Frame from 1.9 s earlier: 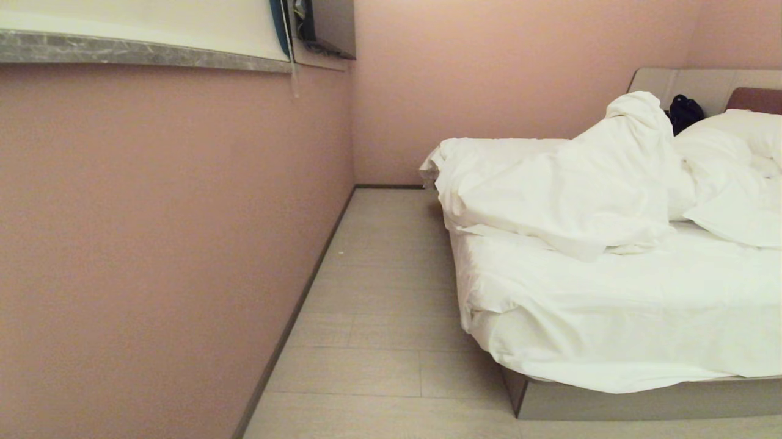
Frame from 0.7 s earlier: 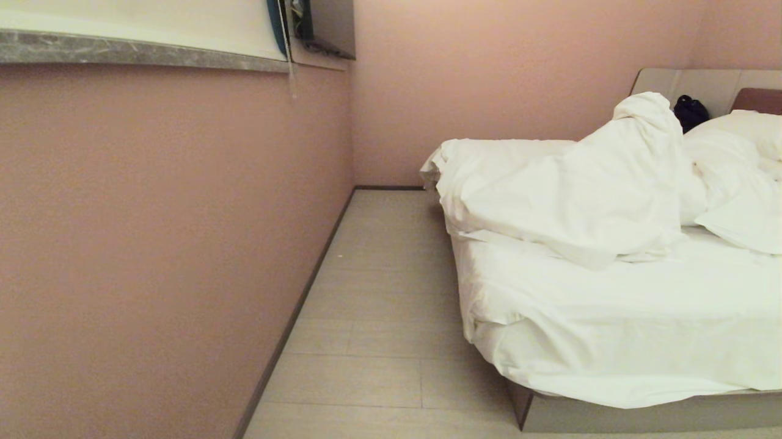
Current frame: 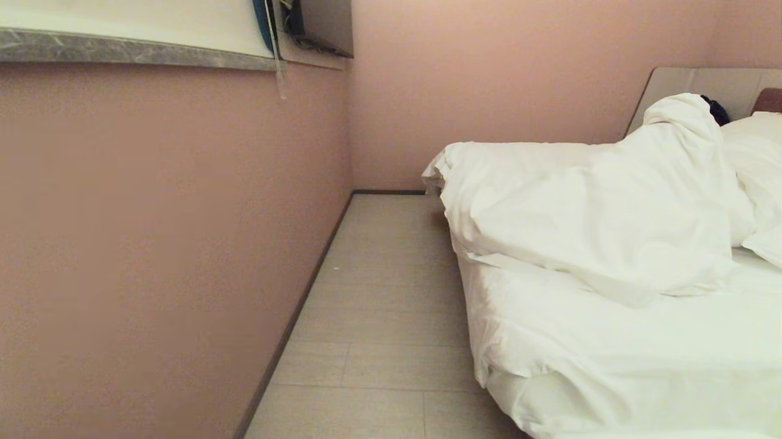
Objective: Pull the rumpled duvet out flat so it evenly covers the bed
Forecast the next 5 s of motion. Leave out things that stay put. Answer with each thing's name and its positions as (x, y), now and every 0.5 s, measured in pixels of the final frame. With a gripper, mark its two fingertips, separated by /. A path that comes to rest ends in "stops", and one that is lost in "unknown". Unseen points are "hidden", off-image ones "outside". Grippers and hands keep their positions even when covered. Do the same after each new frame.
white duvet: (615, 209) (614, 210) (603, 210) (586, 210) (565, 211) (529, 211) (495, 211) (460, 211) (425, 210) (393, 209) (364, 208)

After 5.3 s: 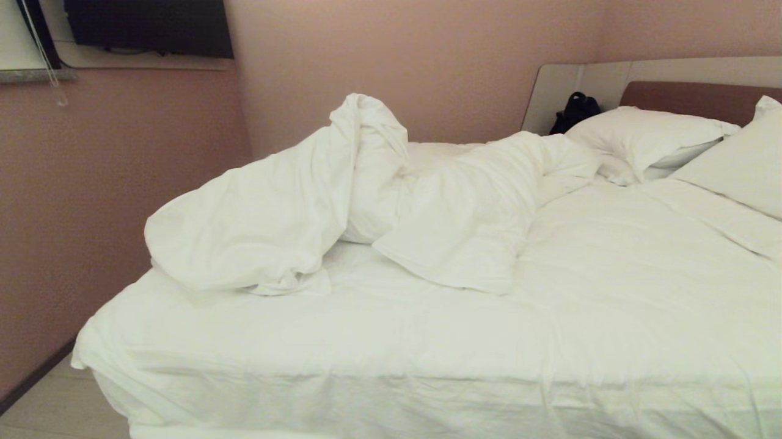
robot's left gripper: outside outside outside outside outside (43, 369)/(46, 369) (181, 277)/(183, 277) (268, 258)/(269, 257) (293, 267)/(294, 267) (287, 266)/(308, 268) (277, 258)/(316, 264)

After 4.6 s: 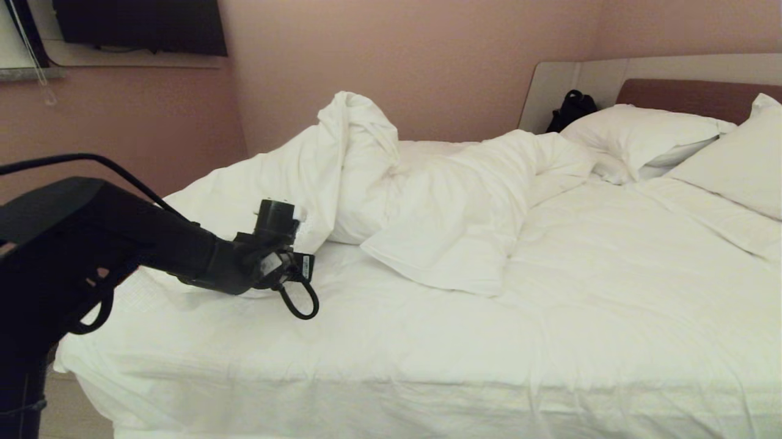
white duvet: (338, 207) (338, 207) (338, 207) (338, 207) (338, 207) (338, 207) (338, 207) (337, 207) (335, 209) (328, 213) (299, 223)
robot's left gripper: (284, 264)/(310, 267) (277, 256)/(317, 264) (283, 262)/(327, 271) (282, 263)/(326, 272) (274, 261)/(319, 269) (260, 261)/(306, 268) (268, 263)/(290, 266) (268, 263)/(271, 263) (254, 252)/(257, 252) (200, 237)/(204, 237) (79, 247)/(83, 246)

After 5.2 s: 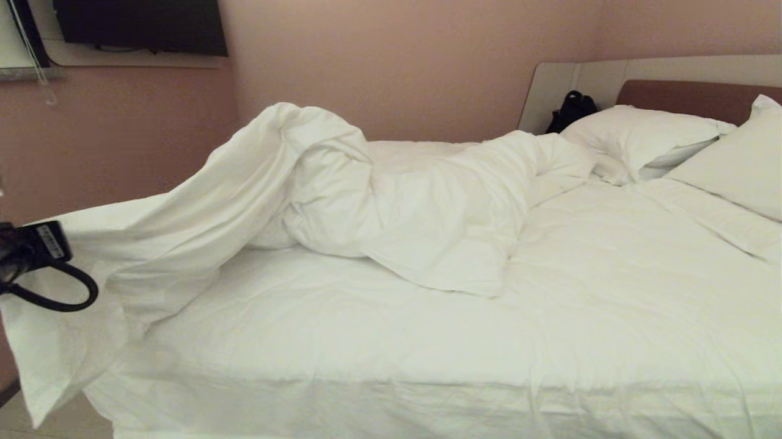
white duvet: (279, 228) (270, 231) (269, 239) (267, 244) (266, 248) (265, 253) (264, 258) stops
robot's left gripper: (39, 251)/(44, 250) outside outside outside outside outside outside outside (11, 297)/(12, 296) (111, 227)/(112, 227) (179, 197)/(180, 196)

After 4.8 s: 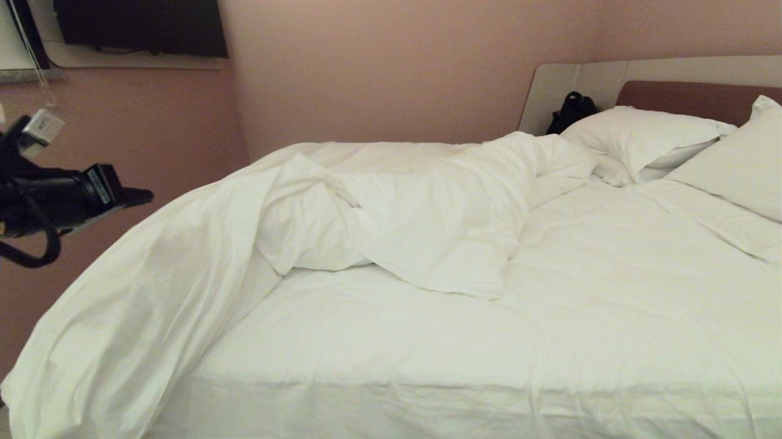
white duvet: (264, 262) (264, 262) (264, 262) (264, 262) (264, 262) (264, 262) (264, 262) (264, 263) (264, 268) (265, 276) (266, 282)
robot's left gripper: (156, 202)/(158, 201) (198, 206)/(212, 199) (203, 199)/(235, 188) (200, 204)/(242, 207) (220, 221)/(261, 224) (240, 232)/(268, 233) (253, 226)/(255, 226) (257, 242)/(259, 242) (247, 318)/(248, 319) (223, 429)/(225, 431) outside

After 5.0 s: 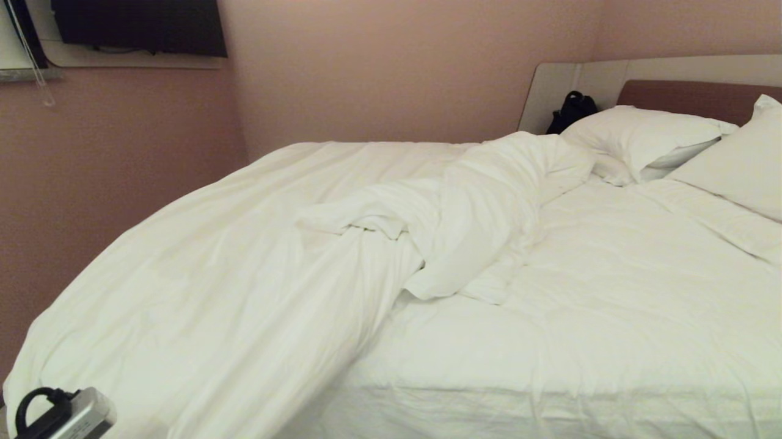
robot's left gripper: outside outside outside (87, 320)/(141, 299) (14, 277)/(55, 254) outside (17, 339)/(19, 339) (32, 345)/(33, 345) (43, 341)/(55, 336) (36, 337)/(61, 326) (69, 329)/(96, 321)

